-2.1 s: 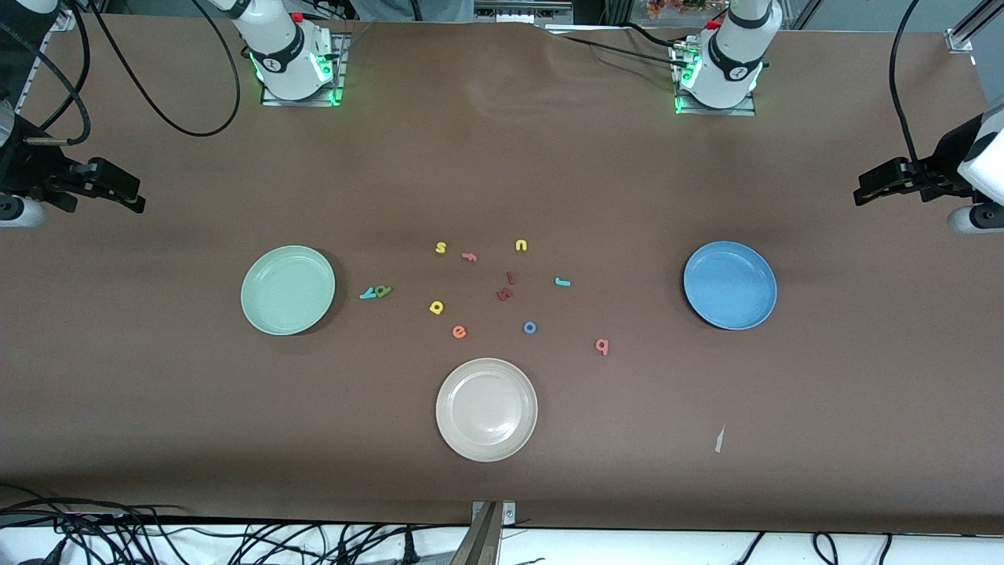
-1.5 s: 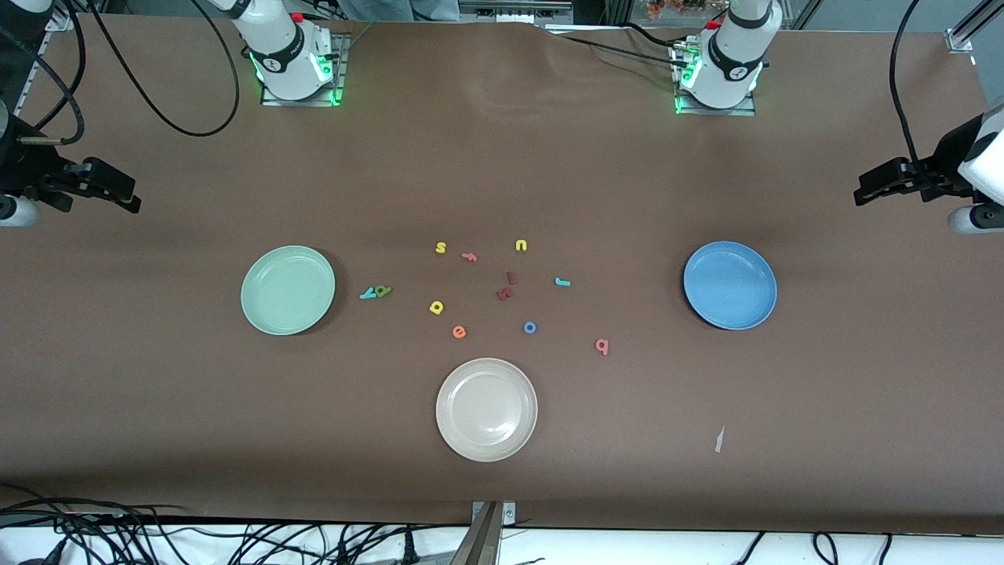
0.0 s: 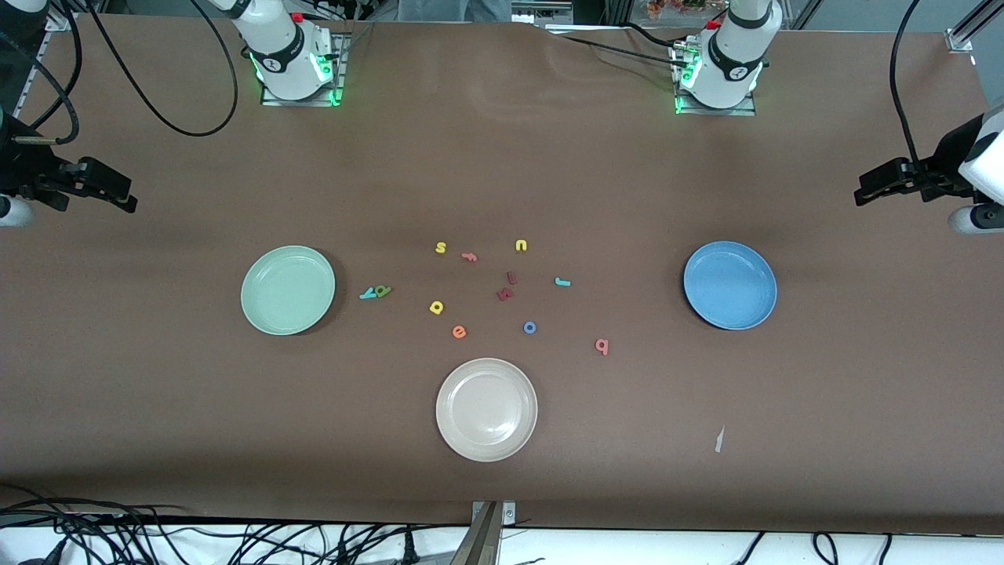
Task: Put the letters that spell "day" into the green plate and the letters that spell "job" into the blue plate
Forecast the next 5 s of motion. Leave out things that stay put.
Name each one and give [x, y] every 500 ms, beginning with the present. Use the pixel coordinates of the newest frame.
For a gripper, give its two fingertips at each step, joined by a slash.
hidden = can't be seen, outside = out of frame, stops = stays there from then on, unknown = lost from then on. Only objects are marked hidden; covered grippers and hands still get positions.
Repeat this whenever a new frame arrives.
robot's left gripper: [855, 200]/[916, 197] [853, 203]/[914, 200] [763, 258]/[818, 260] [650, 306]/[697, 312] [633, 318]/[679, 324] [603, 336]/[646, 339] [585, 342]/[626, 345] [579, 343]/[619, 345] [584, 345]/[612, 346] [592, 348]/[604, 348] [646, 345]/[659, 345]
robot's right gripper: [71, 206]/[133, 207] [74, 201]/[135, 202] [86, 204]/[149, 201] [180, 241]/[236, 236] [256, 271]/[304, 277] [302, 272]/[336, 294] [343, 277]/[372, 302] [354, 280]/[381, 304] [353, 284]/[377, 306] stops

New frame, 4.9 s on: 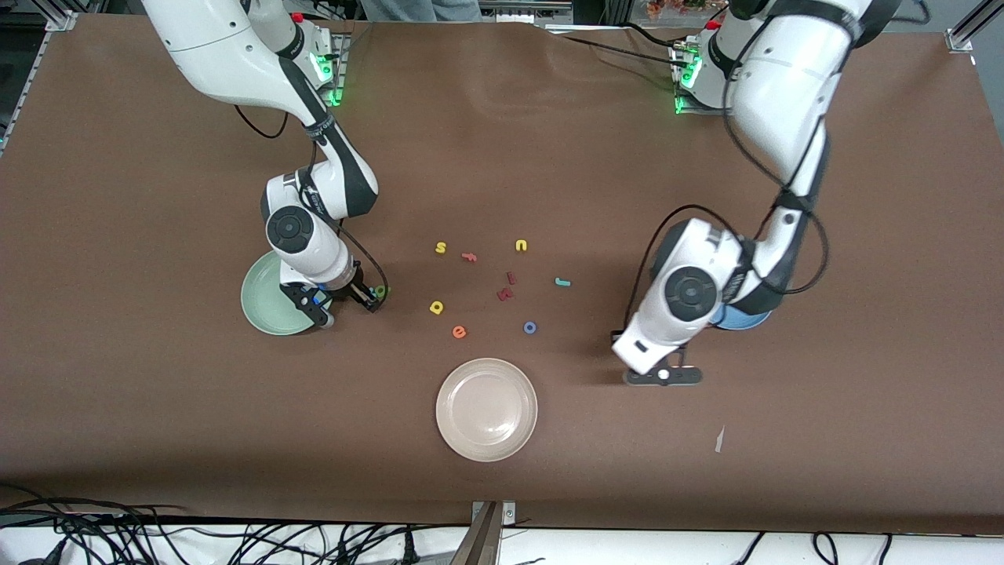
robot's left gripper: [627, 348]/[640, 348] [689, 307]/[703, 307] [699, 276]/[711, 275] [695, 272]/[725, 270] [623, 278]/[658, 255] [576, 303]/[595, 267] [568, 306]/[575, 267] [562, 308]/[564, 271] [556, 304]/[558, 269] [557, 301]/[560, 270] [555, 294]/[556, 275]
robot's right gripper: [355, 289]/[373, 306] [360, 291]/[373, 303] [364, 295]/[369, 300] [357, 294]/[362, 298] [289, 290]/[295, 292] [281, 279]/[304, 291] [340, 280]/[363, 298] [367, 279]/[387, 298] [379, 280]/[397, 298] [383, 285]/[394, 297] [377, 287]/[386, 295]

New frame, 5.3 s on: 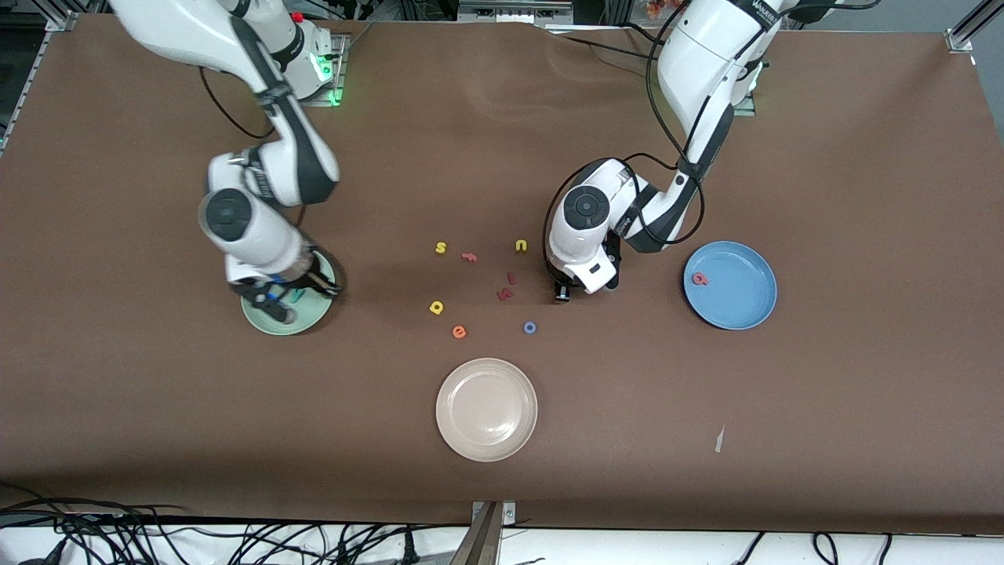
robot's left gripper: [554, 289]/[555, 280] [560, 295]/[561, 286] [586, 295]/[589, 286] [663, 293]/[672, 286] [705, 296]/[714, 291] [709, 274]/[722, 268] [680, 297]/[718, 275] [584, 316]/[623, 298] [529, 316]/[569, 309] [509, 314]/[549, 308] [512, 321]/[549, 316]
robot's right gripper: [327, 287]/[337, 294] [284, 273]/[307, 287] [327, 274]/[350, 291] [405, 283]/[426, 303] [425, 289]/[444, 309] [425, 293]/[443, 312] [432, 302]/[440, 309] [399, 306]/[408, 313] [317, 276]/[327, 282] [278, 253]/[303, 262] [245, 266]/[289, 271]

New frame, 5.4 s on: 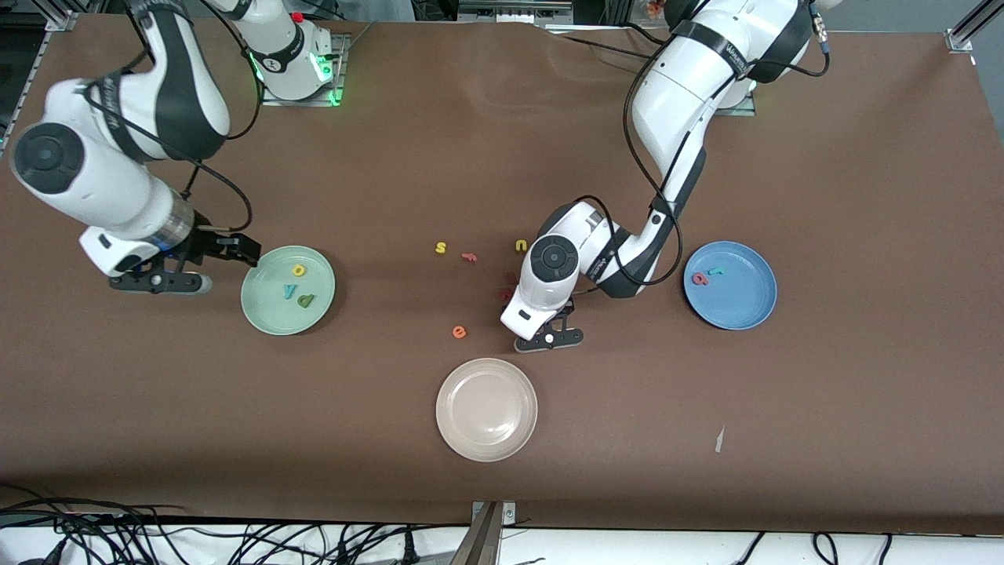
robot's left gripper: [519, 322]/[542, 319] [526, 323]/[537, 321] [533, 320]/[543, 318] [616, 317]/[627, 315] [705, 291]/[716, 290] [711, 267]/[728, 264] [760, 276]/[805, 263] [826, 269]/[874, 258] [861, 198]/[917, 197] [857, 210]/[920, 210] [856, 215]/[919, 215]
robot's right gripper: [202, 260]/[252, 261] [137, 232]/[194, 232] [108, 220]/[168, 221] [119, 221]/[177, 221] [123, 221]/[182, 221] stops

